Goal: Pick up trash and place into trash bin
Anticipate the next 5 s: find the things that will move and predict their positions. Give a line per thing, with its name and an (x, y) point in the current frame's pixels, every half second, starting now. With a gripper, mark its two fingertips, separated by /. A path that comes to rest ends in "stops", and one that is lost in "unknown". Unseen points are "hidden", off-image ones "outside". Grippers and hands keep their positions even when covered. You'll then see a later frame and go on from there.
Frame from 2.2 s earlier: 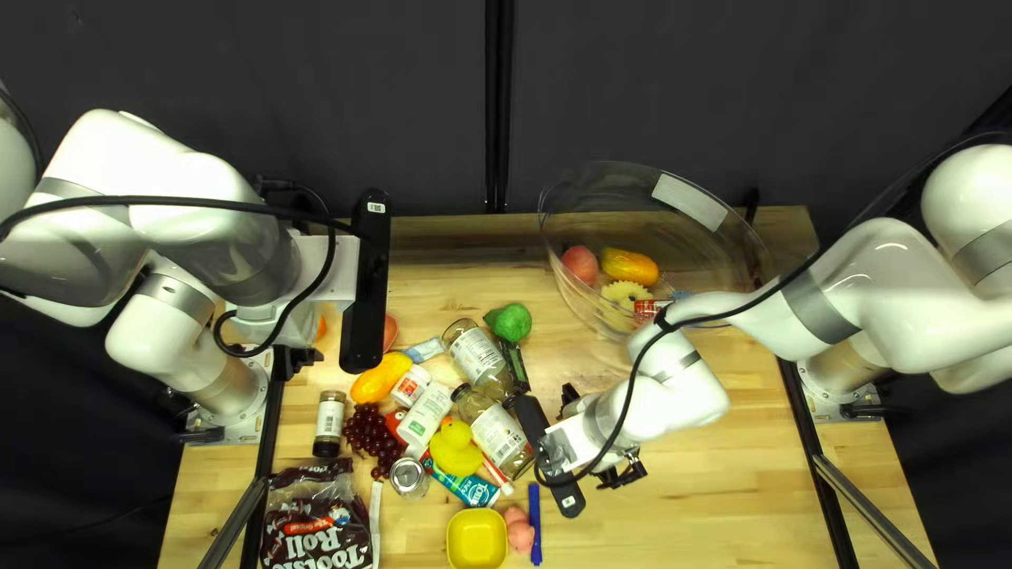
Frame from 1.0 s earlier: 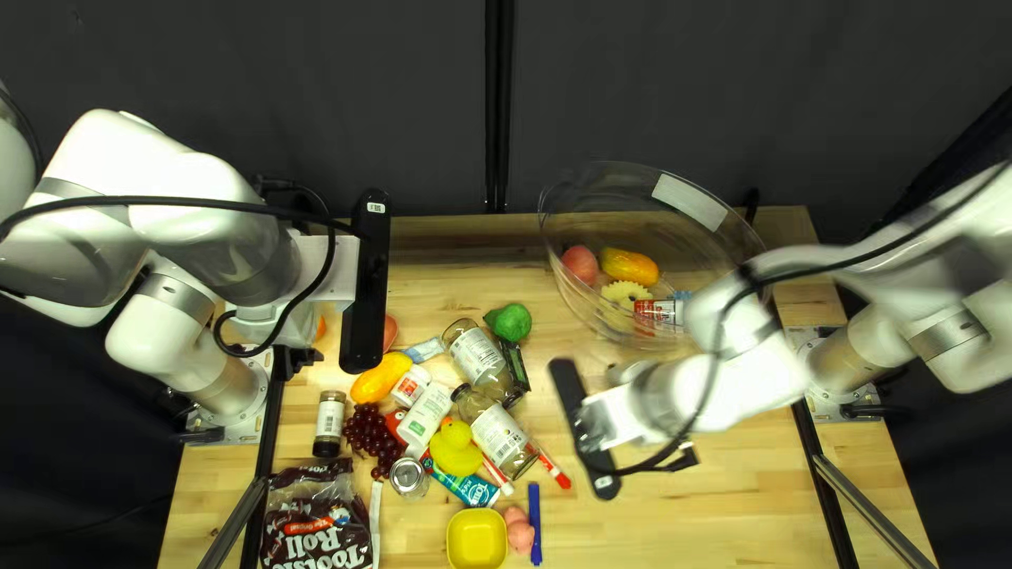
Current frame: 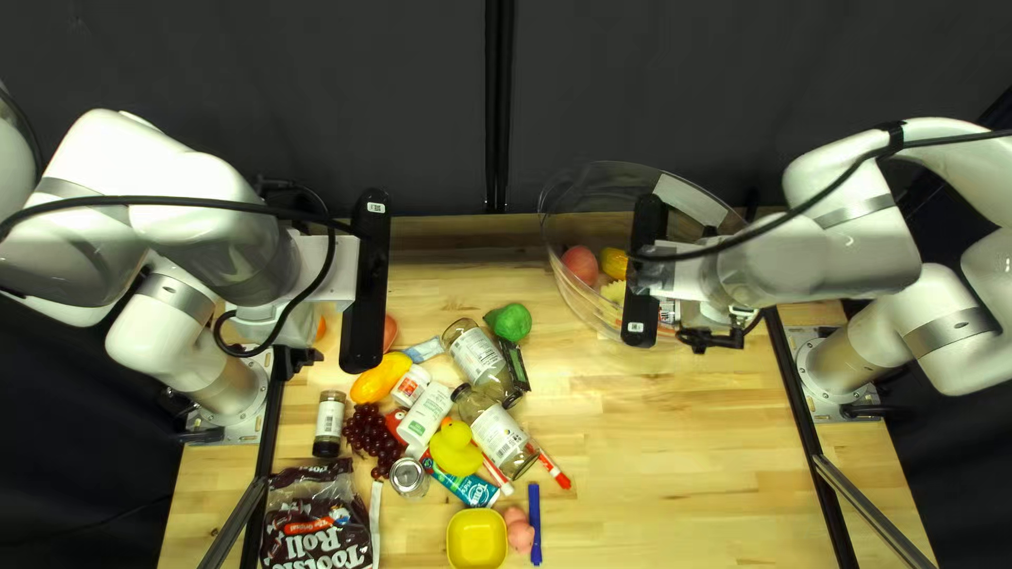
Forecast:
pink star-shaped sponge: (519, 530) (519, 530) (519, 530) (519, 530) hidden hidden hidden hidden hidden (666, 291) (654, 273)
right gripper: (672, 269)/(666, 307) (652, 310)/(655, 441) (579, 411)/(603, 526) (521, 477)/(568, 555) (506, 497)/(553, 557) (502, 505)/(544, 552) (497, 513)/(534, 547) (550, 442)/(578, 474) (619, 346)/(639, 381) (653, 303)/(672, 345) (621, 354)/(654, 412)

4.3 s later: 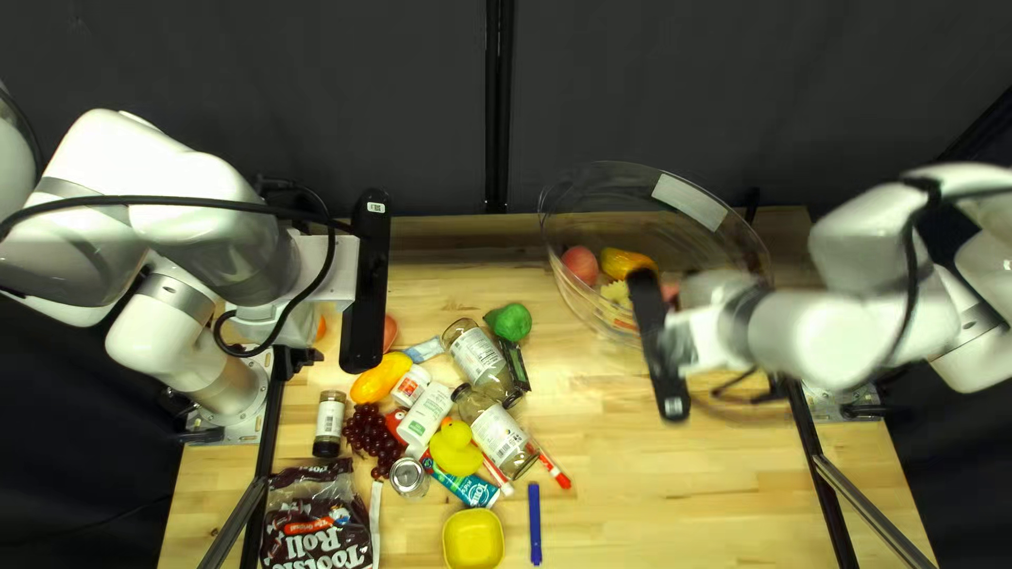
pink star-shaped sponge: (670, 297) (659, 279) (647, 261) (637, 247) stops
yellow square cup: (473, 539) (473, 539) (473, 539) (473, 539) (473, 539) (473, 539) (473, 539) (473, 539) (485, 524) (564, 443) hidden
right gripper: (664, 284)/(678, 321) (632, 336)/(660, 388) (601, 387)/(642, 455) (559, 442)/(612, 519) (486, 504)/(540, 564) (461, 533)/(511, 568) (466, 537)/(505, 568) (472, 541)/(499, 568) (491, 526)/(507, 546) (576, 446)/(590, 464) (649, 368)/(665, 398)

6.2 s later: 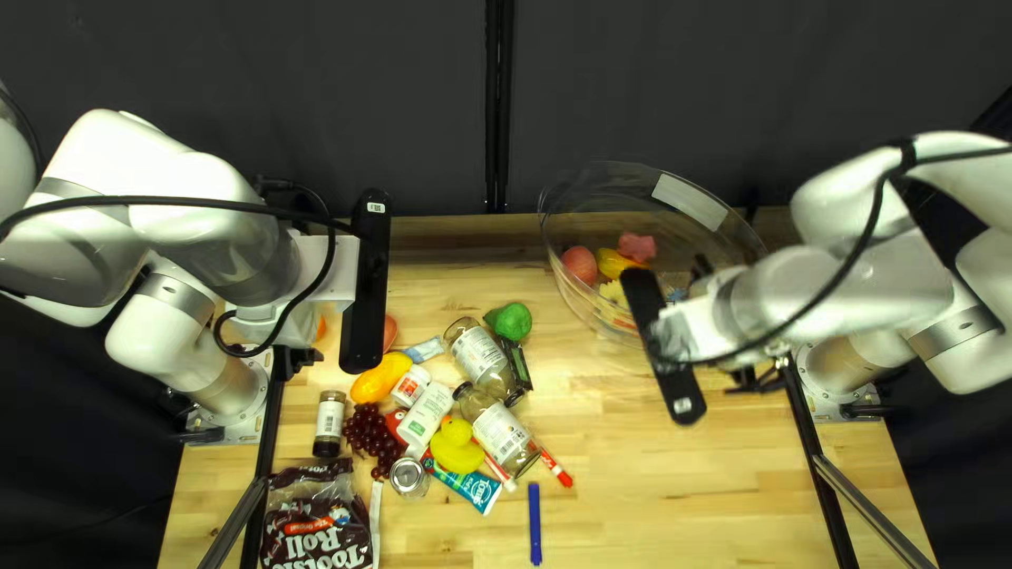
left gripper: (291, 373)/(304, 303) (291, 373)/(304, 303) (291, 373)/(304, 303) (296, 381)/(310, 300) (311, 398)/(328, 293) (327, 411)/(348, 294) (349, 433)/(389, 296) (376, 432)/(427, 306) (395, 432)/(457, 318) (414, 433)/(487, 330) (430, 446)/(509, 350)
right gripper: (699, 262)/(732, 357) (707, 278)/(745, 381) (713, 282)/(753, 390) (744, 273)/(781, 378) (808, 260)/(837, 355) (847, 257)/(863, 348) (865, 248)/(883, 340) stops

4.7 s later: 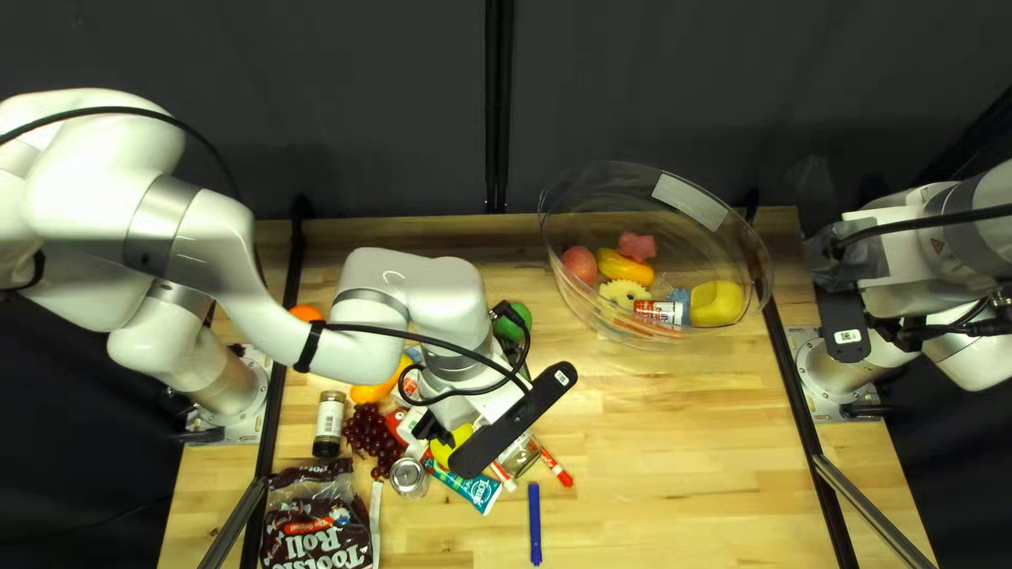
glass bottle with black cap: (496, 430) hidden hidden hidden hidden (496, 430) hidden hidden (613, 229) (638, 222) (655, 233)
left gripper: (422, 433)/(500, 335) (435, 457)/(517, 361) (449, 463)/(526, 377) (462, 464)/(532, 390) (472, 464)/(534, 402) (479, 461)/(528, 413) (482, 455)/(524, 415) (504, 404)/(542, 368) (563, 290)/(597, 251) (621, 246)/(638, 204) (643, 256)/(651, 212)

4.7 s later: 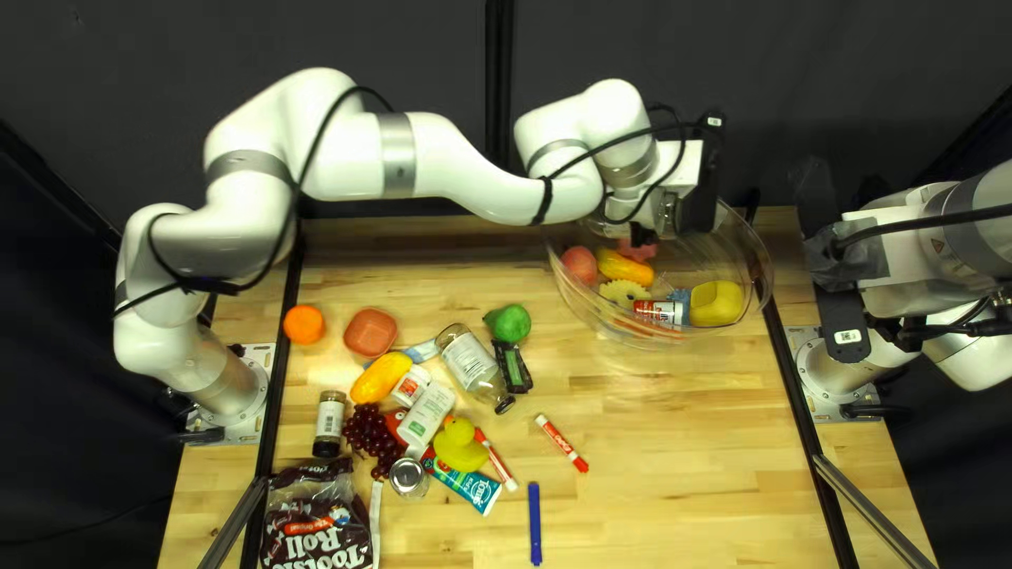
blue spiky ball: (681, 307) (681, 307) (677, 315) (675, 319) hidden hidden (644, 373) (653, 355) (659, 345) stops
pink star-shaped sponge: (637, 247) hidden hidden hidden hidden (576, 330) (590, 312) (612, 286) (621, 275) stops
yellow square cup: (716, 302) (716, 302) (711, 307) (698, 329) (674, 372) (652, 413) (666, 392) (681, 364) (686, 352) stops
glass bottle with black cap: (652, 218) (656, 241) (643, 266) (624, 296) (598, 334) (573, 369) (587, 352) (605, 321) (611, 308) stops
large clear plastic bowl: (655, 256) (655, 256) (652, 261) (639, 279) (616, 314) (593, 347) (607, 327) (627, 300) (636, 288) stops
pink toy peach: (579, 266) (579, 266) (574, 273) (571, 277) hidden hidden (539, 332) (553, 309) (561, 296) stops
yellow-orange toy mango: (626, 267) (626, 270) hidden hidden hidden (562, 346) (575, 330) (595, 305) (604, 294) stops
pale yellow spiky ring: (625, 297) (625, 297) hidden hidden hidden hidden hidden (601, 327) stops
small red and white can: (659, 313) (659, 313) (653, 319) (650, 322) hidden hidden (613, 386) (625, 366) (632, 354) stops
green toy fruit: (509, 322) (506, 327) (506, 327) (506, 327) hidden hidden (479, 322) hidden hidden hidden hidden
left gripper: (639, 243)/(648, 201) (644, 264)/(653, 219) (619, 295)/(646, 234) (580, 335)/(628, 254) (521, 386)/(595, 283) (465, 435)/(563, 311) (475, 452)/(563, 352) (485, 430)/(557, 351) (477, 409)/(539, 342) (459, 403)/(516, 344) (445, 396)/(499, 342)

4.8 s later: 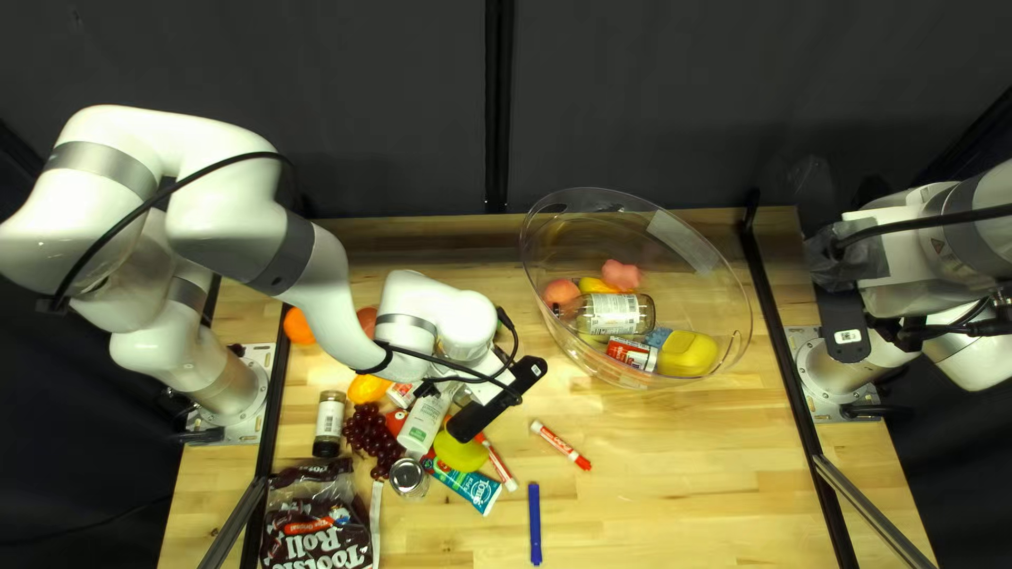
left gripper: (448, 400)/(503, 345) (444, 398)/(501, 338) (444, 406)/(510, 329) (438, 412)/(507, 326) (424, 411)/(486, 328) (425, 403)/(480, 330) (433, 401)/(480, 338) (435, 399)/(478, 340) (436, 398)/(475, 340) (424, 410)/(469, 325) (428, 422)/(477, 325)

